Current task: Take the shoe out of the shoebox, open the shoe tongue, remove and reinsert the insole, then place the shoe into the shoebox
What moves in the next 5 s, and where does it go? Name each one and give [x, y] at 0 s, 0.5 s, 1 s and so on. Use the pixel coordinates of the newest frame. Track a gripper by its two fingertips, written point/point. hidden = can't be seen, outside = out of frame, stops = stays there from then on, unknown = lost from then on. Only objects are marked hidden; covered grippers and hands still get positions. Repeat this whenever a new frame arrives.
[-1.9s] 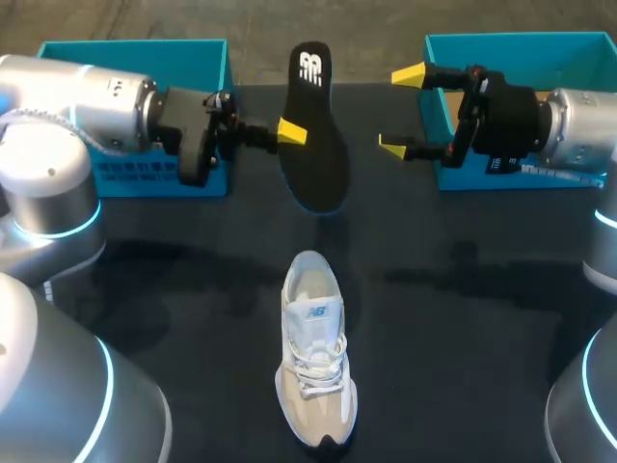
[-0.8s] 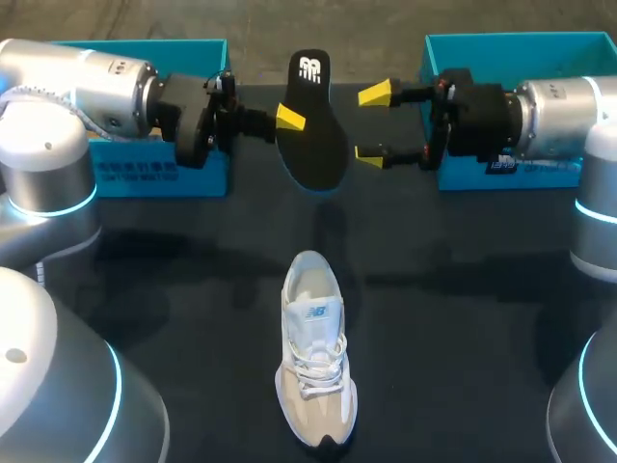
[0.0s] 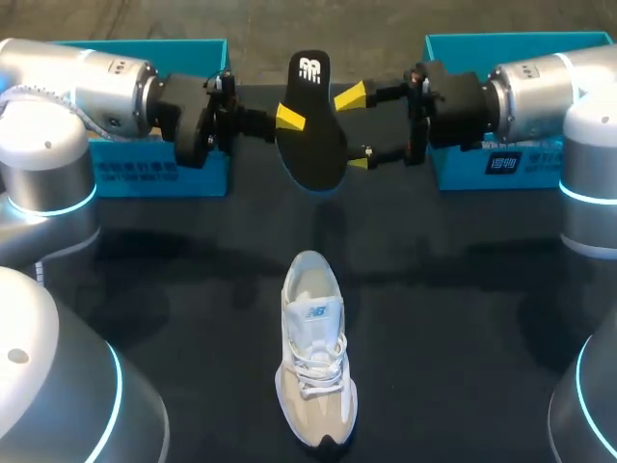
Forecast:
black insole: [312, 124] [312, 124] [312, 124] [312, 124] [312, 124] [311, 124] [315, 126] [317, 127] [323, 130] [333, 134] [335, 139]
robot's left gripper: [302, 127]/[302, 129] [302, 127]/[302, 129] [302, 127]/[302, 129] [302, 127]/[302, 129] [302, 127]/[302, 129] [302, 125]/[302, 131] [288, 120]/[280, 156] [261, 132]/[240, 173] [267, 135]/[243, 180] [270, 168]/[238, 218] [249, 185]/[225, 237]
robot's right gripper: [334, 108]/[339, 154] [317, 129]/[320, 150] [313, 136]/[316, 153] [309, 135]/[311, 146] [308, 138]/[309, 144] [309, 138]/[310, 141] [313, 142]/[313, 143] [317, 146]/[318, 147] [319, 151]/[319, 152] [337, 162]/[337, 163] [335, 179]/[335, 179]

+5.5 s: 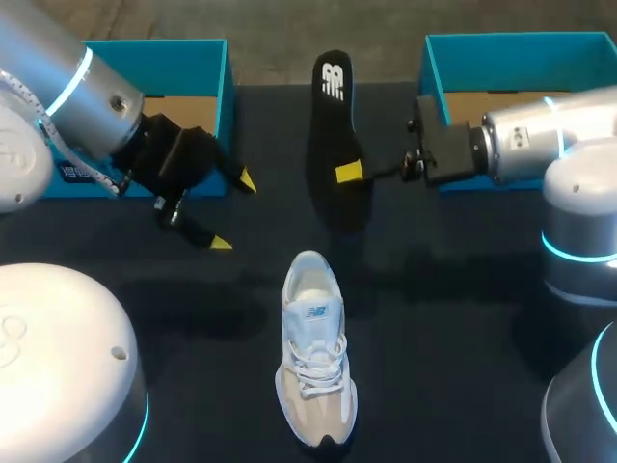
black insole: [337, 145] [338, 171] [335, 183] [328, 191] [322, 199] [316, 207] [314, 210] [311, 212] [310, 215] [309, 217] [306, 221]
robot's left gripper: [249, 194]/[228, 244] [255, 224]/[236, 271] [260, 230]/[243, 275] [257, 251]/[245, 294] [257, 266]/[246, 306] [259, 269]/[247, 309] [262, 275]/[253, 316] stops
robot's right gripper: [337, 177]/[337, 177] [336, 202]/[336, 202] [332, 213]/[332, 213] [322, 226]/[322, 225] [314, 241]/[314, 240] [313, 243]/[313, 243] [312, 245]/[312, 244] [308, 249]/[308, 248] [307, 253]/[307, 253] [305, 254]/[306, 253] [302, 259]/[303, 258]

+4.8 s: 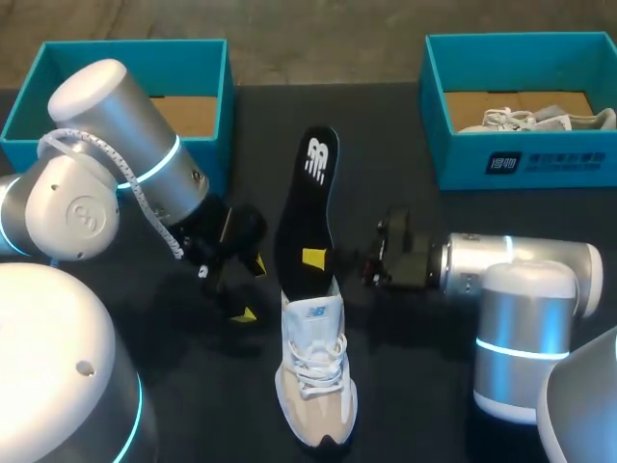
black insole: [307, 219] [305, 223] [305, 225] [308, 225] [305, 226] [309, 235] [309, 242] [310, 250] [310, 257] [309, 260] [308, 264]
robot's right gripper: [303, 255]/[304, 255] [301, 261]/[302, 260] [301, 261]/[302, 260] [305, 262]/[306, 261] [303, 261]/[303, 261] [308, 270]/[308, 270] [307, 277]/[307, 276] [308, 285]/[308, 284] [307, 293]/[307, 292] [307, 296]/[307, 296] [304, 300]/[304, 299]

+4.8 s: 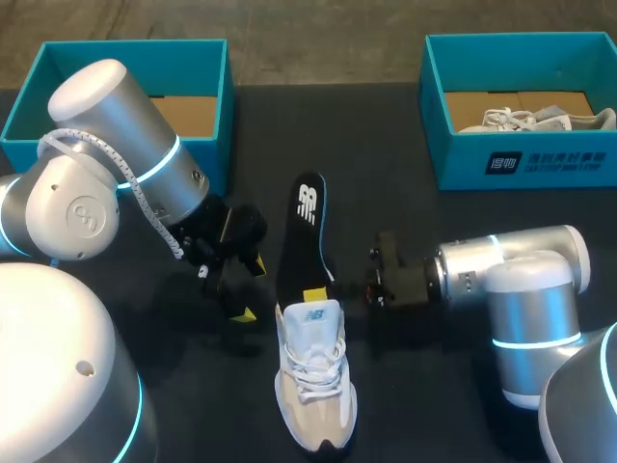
black insole: [307, 263] [310, 266] [312, 267] [309, 265] [309, 265] [309, 264] [310, 264] [310, 265] [310, 273] [310, 286] [312, 290]
robot's right gripper: [304, 299]/[304, 299] [311, 305]/[311, 304] [310, 303]/[310, 303] [305, 299]/[306, 295] [306, 302]/[306, 297] [301, 296]/[302, 289] [293, 285]/[294, 278] [295, 278]/[295, 278] [296, 287]/[296, 286] [296, 306]/[297, 305] [294, 304]/[296, 300]

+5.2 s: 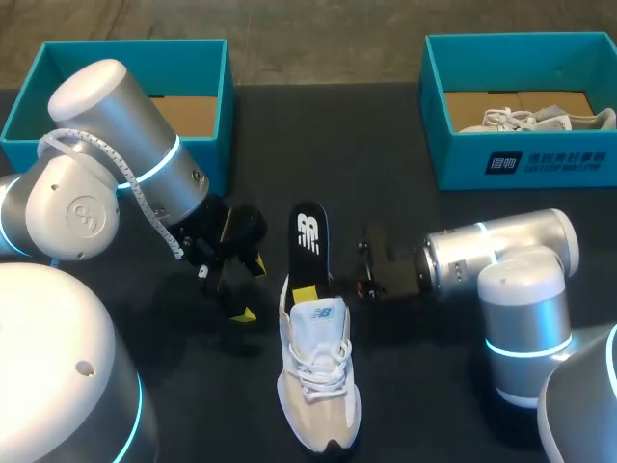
black insole: [312, 289] [312, 290] [312, 295] [309, 305] [310, 312] [311, 312] [312, 312] [313, 321] [313, 329] stops
robot's right gripper: [294, 298]/[295, 294] [297, 280]/[298, 277] [295, 285]/[295, 285] [294, 297]/[294, 296] [295, 306]/[295, 305] [290, 292]/[291, 288] [294, 285]/[295, 284] [297, 296]/[297, 296] [297, 306]/[297, 306] [292, 297]/[293, 291] [295, 289]/[295, 289]

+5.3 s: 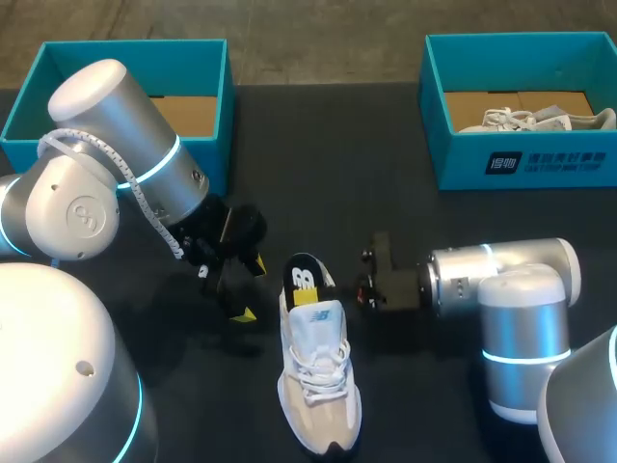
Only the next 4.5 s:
black insole: [313, 334] [313, 340] [315, 338] [315, 343] [315, 349] [315, 352] stops
robot's right gripper: [294, 298]/[294, 298] [295, 307]/[296, 307] [297, 301]/[299, 297] [300, 289]/[300, 287] [298, 301]/[299, 300] [296, 304]/[298, 302] [296, 295]/[299, 289] [305, 289]/[305, 288] [302, 299]/[303, 299] [293, 288]/[299, 280]

